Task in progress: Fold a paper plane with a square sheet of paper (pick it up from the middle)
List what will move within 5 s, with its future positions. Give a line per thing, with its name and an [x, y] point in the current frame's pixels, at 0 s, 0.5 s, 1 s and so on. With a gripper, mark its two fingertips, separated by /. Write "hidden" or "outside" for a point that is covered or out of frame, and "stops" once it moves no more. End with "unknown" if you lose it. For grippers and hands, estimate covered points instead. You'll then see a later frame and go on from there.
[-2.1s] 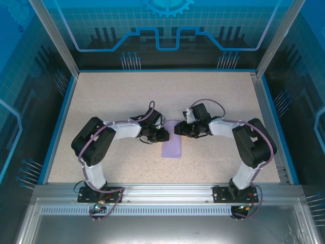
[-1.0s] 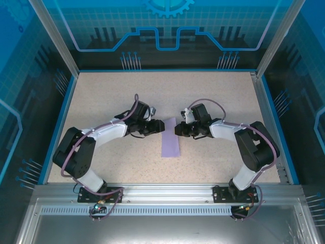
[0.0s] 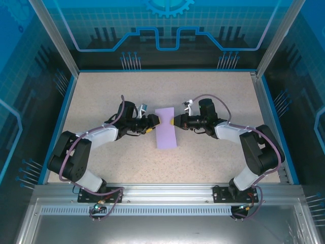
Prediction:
robot's left gripper: [155, 127]/[161, 122] [158, 127]/[161, 124] [160, 131]/[162, 129] [158, 138]/[162, 135] [156, 137]/[162, 134] [157, 135]/[163, 132] [157, 135]/[163, 132] [158, 139]/[162, 136] [158, 141]/[161, 139] stops

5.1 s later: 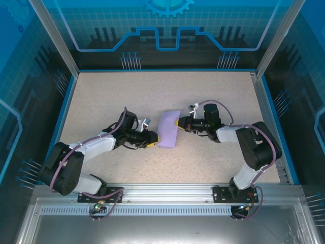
purple sheet of paper: [168, 129] [168, 129] [168, 130] [169, 133] [176, 132] [177, 133] stops
robot's left gripper: [157, 143]/[160, 141] [157, 144]/[159, 142] [157, 144]/[158, 143] [160, 143]/[161, 143] [164, 143]/[165, 143] [167, 143]/[168, 143] [171, 141]/[173, 141] [175, 140]/[177, 140] [179, 139]/[180, 139] stops
robot's right gripper: [175, 123]/[175, 124] [175, 124]/[175, 124] [175, 124]/[175, 124] [174, 130]/[176, 131] [179, 130]/[185, 131] [185, 131]/[192, 132] [185, 132]/[187, 132] [185, 133]/[186, 133] [184, 134]/[185, 134] [184, 131]/[186, 131] [186, 131]/[187, 131]

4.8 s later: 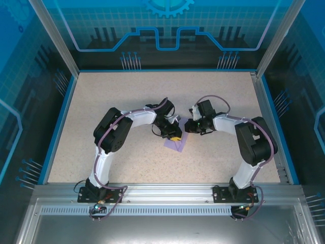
robot's right gripper: [185, 129]/[186, 129] [186, 130]/[187, 131] [186, 130]/[186, 130] [186, 130]/[186, 130] [186, 130]/[186, 130] [190, 126]/[192, 126] [189, 139]/[189, 139] [184, 140]/[184, 140] stops

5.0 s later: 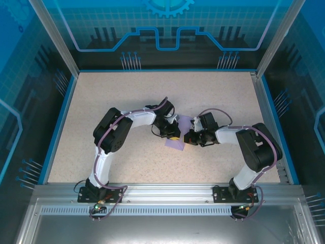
robot's left gripper: [178, 139]/[179, 139] [177, 139]/[178, 139] [178, 139]/[179, 139] [178, 140]/[178, 139] [178, 139]/[179, 139] [178, 139]/[179, 139] [178, 139]/[179, 139] [178, 139]/[179, 139] [178, 138]/[179, 138] [176, 134]/[177, 133] [173, 128]/[175, 128]
robot's right gripper: [184, 141]/[184, 141] [184, 140]/[184, 140] [177, 143]/[178, 143] [180, 147]/[180, 147] [180, 147]/[180, 147] [183, 150]/[183, 150] [178, 143]/[178, 143] [180, 146]/[180, 146] stops

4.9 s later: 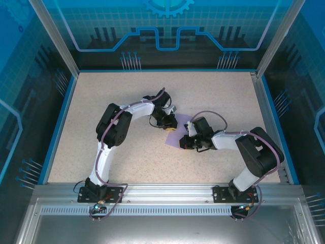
robot's left gripper: [173, 129]/[175, 129] [169, 123]/[172, 123] [166, 126]/[173, 126] [168, 135]/[175, 133] [168, 135]/[175, 134] [166, 138]/[174, 136] [172, 133]/[178, 129] [177, 129]/[180, 125] [177, 131]/[178, 129] [178, 129]/[179, 128] [180, 125]/[180, 125]
robot's right gripper: [180, 145]/[180, 145] [180, 147]/[180, 147] [183, 141]/[185, 141] [183, 139]/[187, 140] [182, 140]/[183, 140] [180, 136]/[180, 136] [180, 133]/[180, 133] [182, 133]/[182, 133] [183, 133]/[184, 134] [183, 134]/[187, 137] [183, 130]/[186, 136]

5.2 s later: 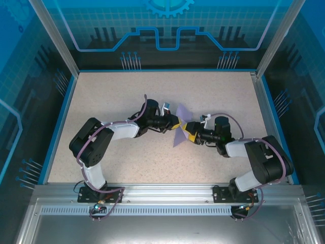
purple sheet of paper: [182, 125] [181, 124] [181, 125] [187, 122] [193, 119] [178, 130] [170, 137] stops
robot's left gripper: [181, 123]/[181, 123] [179, 124]/[180, 124] [178, 126]/[180, 123] [172, 129]/[177, 124] [157, 115]/[165, 111] [140, 113]/[148, 108] [140, 115]/[148, 109] [151, 125]/[158, 120] [159, 137]/[164, 136] [158, 140]/[161, 139] [158, 139]/[161, 138]
robot's right gripper: [183, 128]/[185, 134] [184, 127]/[185, 131] [184, 129]/[185, 131] [189, 131]/[189, 131] [201, 128]/[201, 128] [182, 141]/[183, 139] [165, 151]/[169, 147] [168, 142]/[175, 139] [177, 140]/[184, 139] [179, 144]/[187, 143] [177, 144]/[184, 145]

